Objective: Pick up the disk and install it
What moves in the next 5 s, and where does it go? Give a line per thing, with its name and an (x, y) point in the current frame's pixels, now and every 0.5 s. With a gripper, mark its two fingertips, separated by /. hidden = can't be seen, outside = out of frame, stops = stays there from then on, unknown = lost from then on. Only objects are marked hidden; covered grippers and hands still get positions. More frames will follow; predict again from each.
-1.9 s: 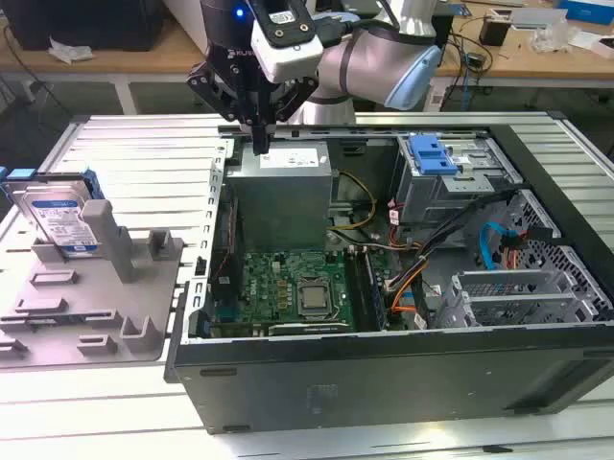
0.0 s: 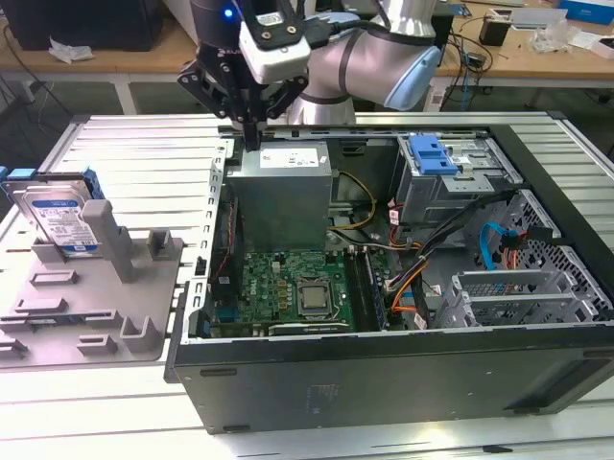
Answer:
gripper: (252, 149)/(252, 149) (232, 146)/(231, 146) (209, 143)/(208, 143) (193, 142)/(193, 142) (177, 140)/(177, 140) (157, 140)/(156, 140) (132, 140)/(131, 140) (104, 140)/(103, 140) (83, 140)/(82, 140) (56, 140)/(55, 140) (38, 140)/(38, 140)

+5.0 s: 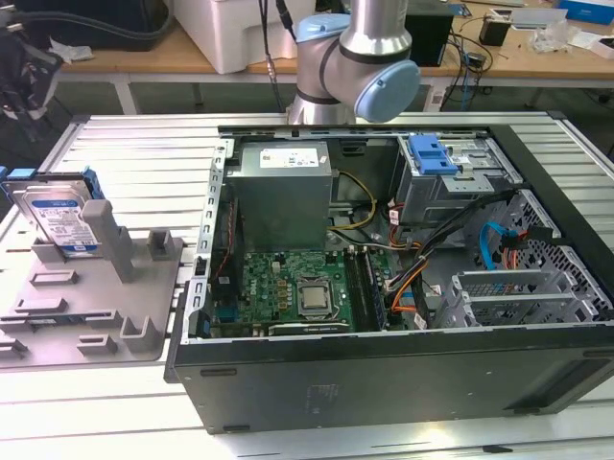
gripper: (38, 140)/(38, 140) (21, 140)/(20, 140) (15, 140)/(15, 140) (15, 140)/(14, 140) (14, 140)/(14, 140) (14, 140)/(13, 140) (13, 140)/(13, 140) stops

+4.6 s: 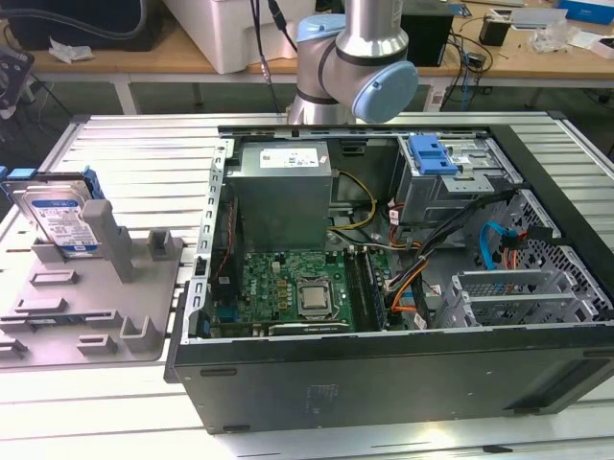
gripper: (10, 141)/(9, 141) (9, 142)/(8, 142) (15, 142)/(0, 144) (25, 139)/outside (26, 138)/outside (25, 139)/outside (24, 140)/outside (22, 140)/outside (20, 141)/outside (18, 142)/outside (15, 143)/outside

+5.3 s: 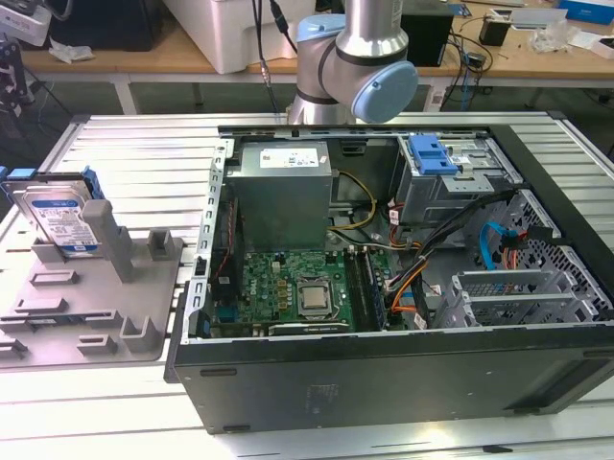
gripper: (15, 144)/outside (15, 144)/outside (14, 144)/outside (13, 144)/outside (17, 146)/outside (22, 146)/outside (23, 145)/(2, 166) (22, 145)/(2, 166) (20, 147)/(1, 168) stops

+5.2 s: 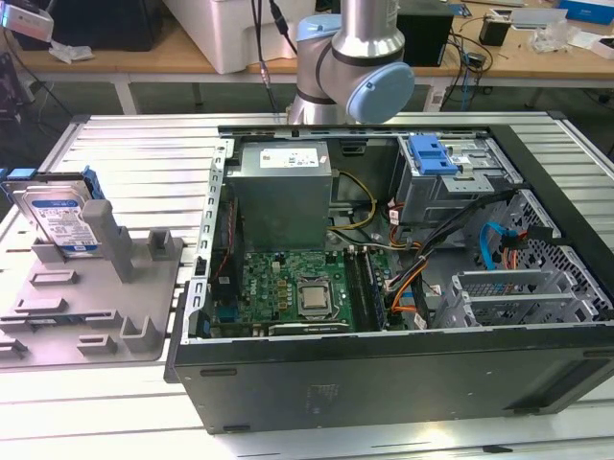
gripper: (18, 152)/(2, 173) (19, 154)/(3, 175) (20, 156)/(4, 177) (21, 158)/(5, 179) (22, 160)/(5, 182) (23, 162)/(6, 183) (25, 165)/(8, 186) (26, 166)/(9, 187) (28, 166)/(11, 188) stops

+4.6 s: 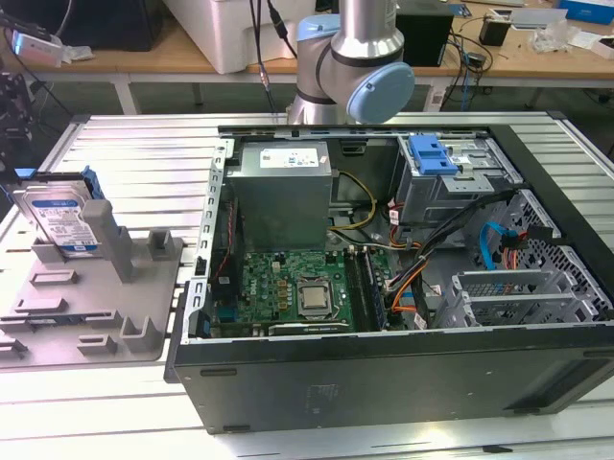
gripper: (29, 168)/(12, 189) (30, 171)/(14, 192) (31, 173)/(15, 194) (32, 175)/(16, 197) (33, 177)/(17, 199) (34, 180)/(18, 201) (35, 182)/(20, 203) (36, 183)/(21, 205) (37, 185)/(22, 207) stops

